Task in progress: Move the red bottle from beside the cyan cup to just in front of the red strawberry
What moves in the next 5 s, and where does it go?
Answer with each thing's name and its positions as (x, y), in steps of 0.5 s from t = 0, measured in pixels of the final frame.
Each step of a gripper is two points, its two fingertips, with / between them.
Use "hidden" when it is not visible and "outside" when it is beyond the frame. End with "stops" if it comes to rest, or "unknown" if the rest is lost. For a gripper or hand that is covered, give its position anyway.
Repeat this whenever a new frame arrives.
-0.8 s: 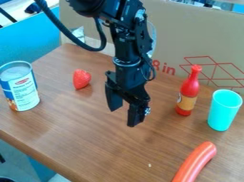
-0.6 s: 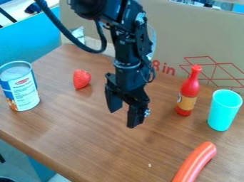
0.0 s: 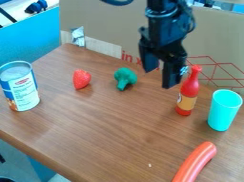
red bottle with yellow label: (188, 93) (189, 93) (190, 93) (192, 94) (194, 94) (153, 100) (120, 101) (99, 96) (79, 91) stops
black robot gripper: (152, 71)/(168, 87) (177, 66)/(192, 82) (181, 71)/(193, 83) (185, 76)/(195, 85) (189, 80)/(197, 86) (148, 85)/(155, 91) (114, 86)/(121, 92) (93, 83)/(99, 87) (71, 79)/(77, 83) (81, 68)/(91, 75) (90, 56)/(104, 68)

